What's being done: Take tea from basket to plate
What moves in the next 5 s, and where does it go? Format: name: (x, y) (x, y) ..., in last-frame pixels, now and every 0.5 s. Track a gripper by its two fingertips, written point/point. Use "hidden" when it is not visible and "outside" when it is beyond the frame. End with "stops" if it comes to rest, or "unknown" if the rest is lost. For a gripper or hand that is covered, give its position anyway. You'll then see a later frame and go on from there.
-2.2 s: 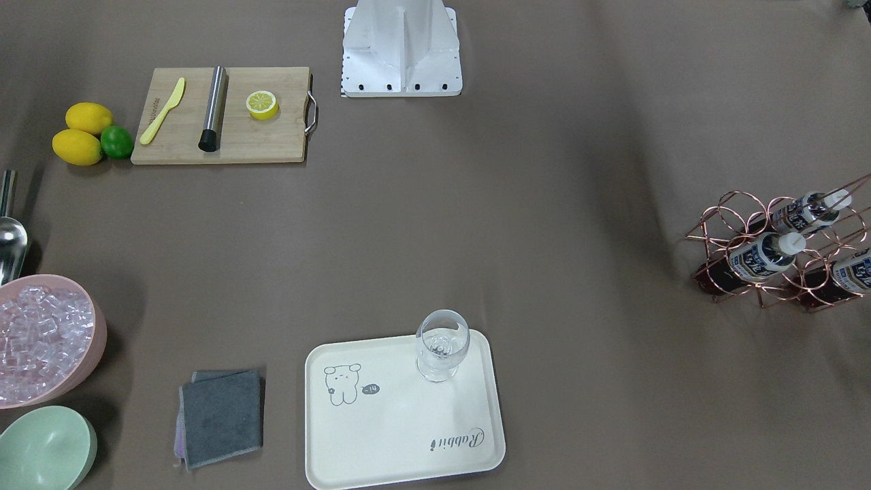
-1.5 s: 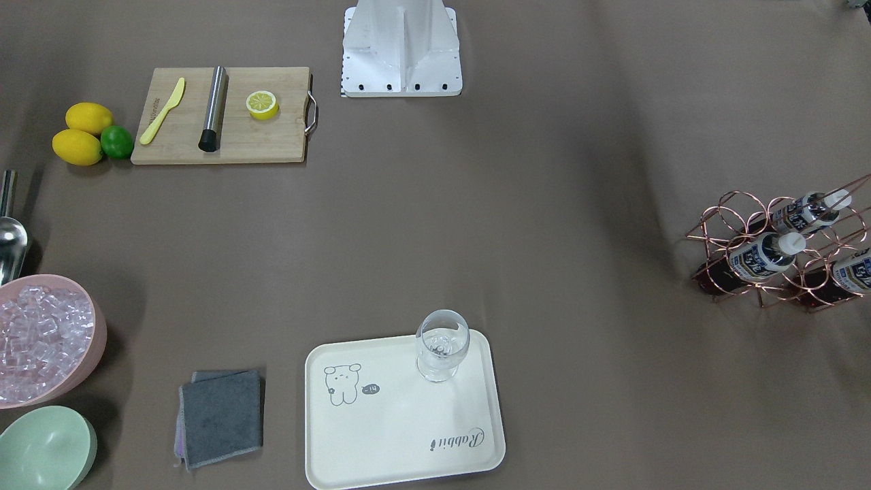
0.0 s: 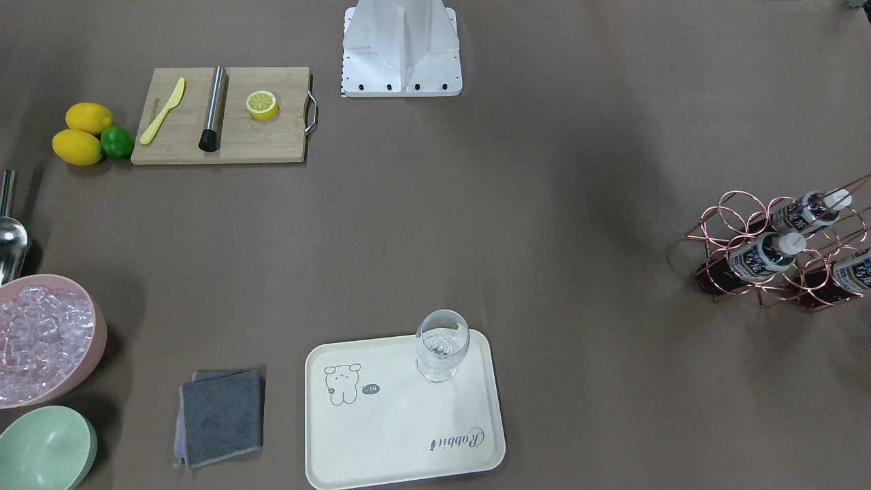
robot's left gripper: outside outside outside outside outside outside/(858, 148) outside/(854, 140) outside outside outside outside

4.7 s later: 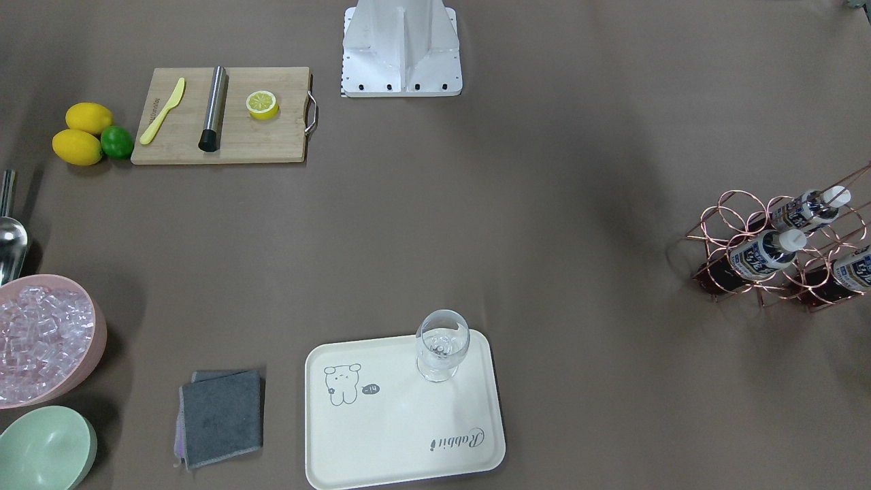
copper wire basket: (787, 245) (794, 241) (797, 238) (770, 245) (742, 252) (693, 250) (614, 235) (534, 220) (481, 207) (431, 195) (410, 198)
tea bottle: (750, 261) (761, 261) (768, 263) (737, 275) (706, 287) (654, 287) (572, 271) (489, 255) (433, 237) (380, 221) (356, 224)
tea bottle: (797, 215) (806, 212) (810, 210) (776, 219) (743, 227) (692, 225) (615, 210) (538, 195) (486, 181) (436, 169) (411, 174)
tea bottle: (847, 275) (854, 270) (858, 266) (835, 270) (812, 275) (765, 272) (682, 260) (600, 247) (545, 234) (493, 223) (468, 223)
robot's left gripper: outside outside outside outside outside/(864, 185) (801, 208)/(792, 193) (712, 212)/(706, 197) (608, 188)/(602, 173) (524, 168)/(520, 154) (463, 151)/(459, 138) (424, 136)/(422, 124)

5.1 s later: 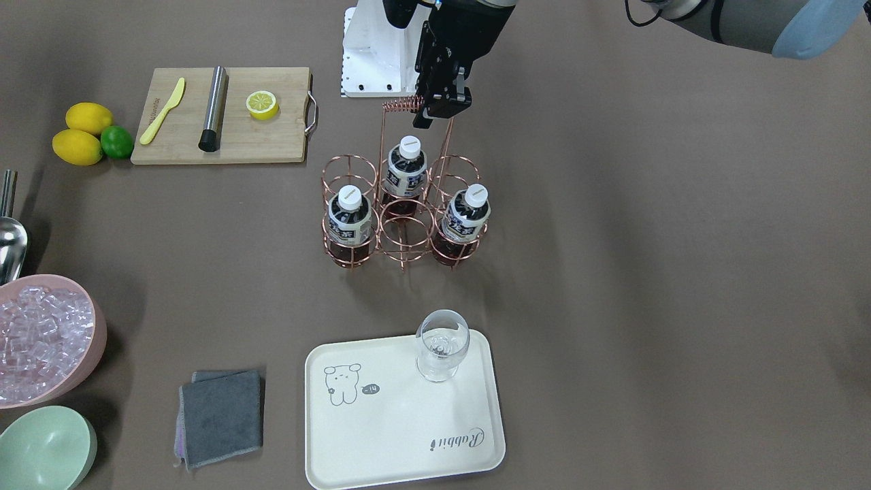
copper wire basket: (404, 199) (401, 191) (399, 184) (396, 177) (396, 179) (395, 180) (391, 182) stops
tea bottle: (350, 225) (347, 215) (345, 204) (343, 195) (343, 199) (342, 202) (338, 205) stops
tea bottle: (404, 176) (402, 169) (401, 162) (399, 155) (396, 155) (393, 156) (390, 159) stops
tea bottle: (461, 223) (457, 217) (453, 211) (449, 205) (449, 204) (448, 203) (444, 203) stops
robot's left gripper: (418, 133)/(415, 120) (412, 128)/(409, 116) (412, 128)/(409, 115) (409, 125)/(406, 113) (407, 124)/(404, 112) (404, 124)/(401, 112) (393, 128)/(390, 116) (381, 128)/(377, 115) stops
robot's right gripper: outside outside outside (31, 203)/outside (146, 226)/(92, 279) (202, 217)/(151, 269) (233, 213)/(189, 265) (276, 208)/(233, 258) (301, 195)/(258, 246) (325, 185)/(282, 233) (344, 176)/(303, 222)

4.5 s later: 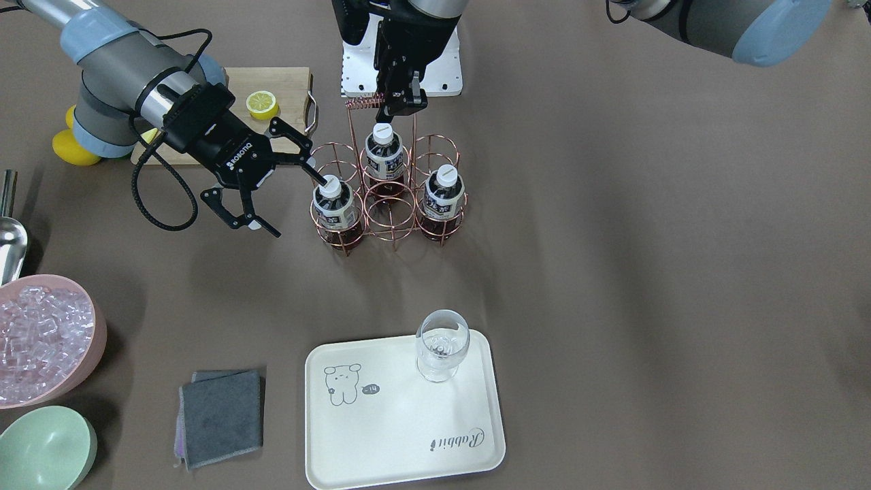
robot's right gripper: (323, 186)/(280, 234) (343, 177)/(301, 222) (354, 170)/(314, 214) (354, 168)/(315, 211) (347, 167)/(312, 205) (345, 170)/(312, 205) (348, 172)/(318, 204) (346, 176)/(328, 195) (343, 172)/(325, 191) (342, 176)/(327, 192) (340, 159)/(325, 175)

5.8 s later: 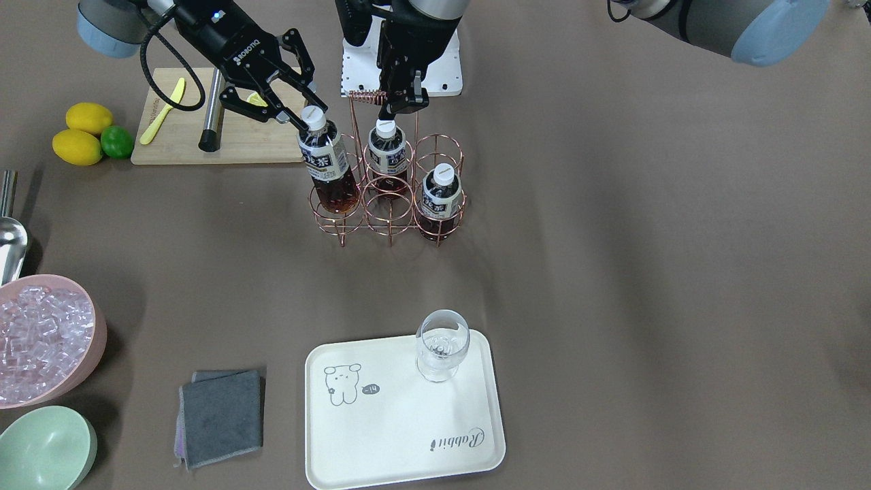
copper wire basket: (388, 180) (389, 180) (388, 188) (406, 197) (427, 206) (453, 214) (513, 218) (573, 221) (641, 218) (720, 205) (769, 195)
tea bottle: (328, 162) (295, 162) (245, 191) (264, 242) (296, 297) (326, 347) (338, 366) (350, 384) (356, 394) stops
tea bottle: (388, 157) (388, 157) (389, 161) (407, 168) (427, 175) (453, 181) (513, 184) (573, 186) (641, 184) (720, 174) (774, 166)
tea bottle: (440, 200) (440, 200) (447, 205) (470, 209) (497, 214) (528, 218) (590, 220) (652, 222) (720, 221) (795, 217) (836, 215)
clear wine glass: (442, 344) (442, 344) (442, 344) (442, 344) (442, 344) (442, 345) (444, 352) (446, 359) stops
robot's left gripper: (384, 124)/(380, 111) (385, 125)/(382, 113) (408, 137)/(403, 125) (435, 144)/(429, 132) (462, 150)/(454, 137) (501, 157)/(491, 143) (576, 156)/(566, 141) (641, 140)/(630, 126) (756, 119)/(742, 106) (861, 110)/(847, 97) outside
robot's right gripper: (324, 112)/(308, 129) (294, 108)/(275, 124) (232, 129)/(210, 147) (260, 216)/(237, 235) (298, 269)/(274, 288) (328, 317)/(304, 337) (347, 365)/(322, 384) (362, 372)/(338, 390) stops

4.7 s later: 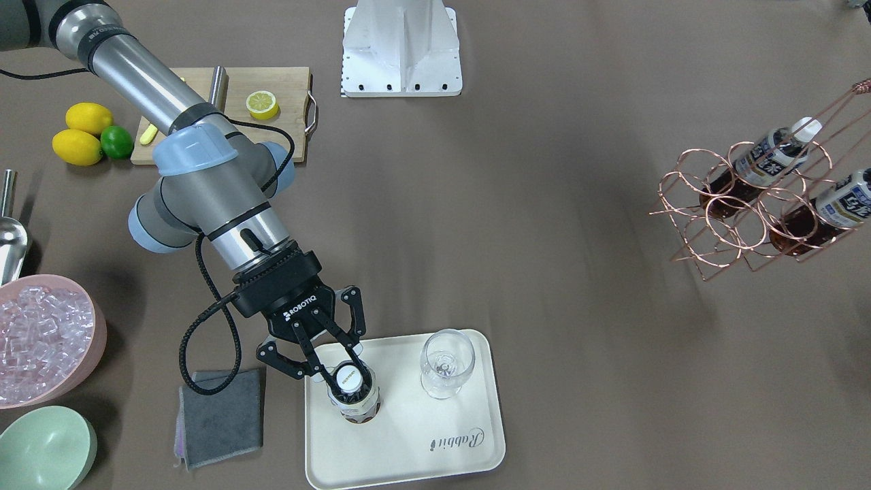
copper wire basket: (757, 199) (779, 191) (797, 223) (814, 258) (827, 285) (823, 282) (820, 283) (816, 290) (812, 297) stops
tea bottle: (757, 170) (788, 163) (806, 197) (823, 235) (835, 264) (833, 260) (830, 259) (825, 263) (820, 267) stops
tea bottle: (830, 215) (840, 215) (849, 249) (858, 287) (865, 315) (862, 311) (860, 310) (859, 315) stops
robot's right gripper: (361, 375)/(339, 391) (360, 373)/(337, 390) (371, 358)/(322, 394) (369, 337)/(306, 384) (284, 300)/(214, 345) (187, 298)/(116, 334) (67, 259)/outside outside outside outside outside

